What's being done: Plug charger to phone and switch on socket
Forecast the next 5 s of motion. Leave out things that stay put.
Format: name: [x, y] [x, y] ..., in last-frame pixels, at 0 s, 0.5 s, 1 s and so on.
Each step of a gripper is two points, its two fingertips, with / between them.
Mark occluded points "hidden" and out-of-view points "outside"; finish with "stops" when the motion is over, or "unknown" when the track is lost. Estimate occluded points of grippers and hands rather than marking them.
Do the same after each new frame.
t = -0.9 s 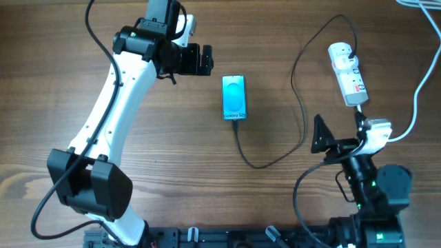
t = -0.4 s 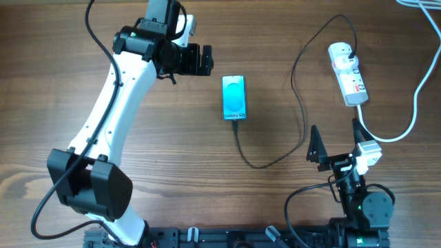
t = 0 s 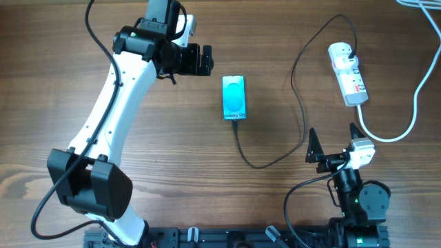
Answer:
robot's left gripper: [179, 64]/[212, 65] [179, 64]/[212, 65] [179, 64]/[212, 66] [153, 99]/[187, 100] [125, 139]/[161, 138] [126, 134]/[161, 137] [108, 127]/[145, 125] [109, 133]/[147, 131] [103, 135]/[141, 130] stops

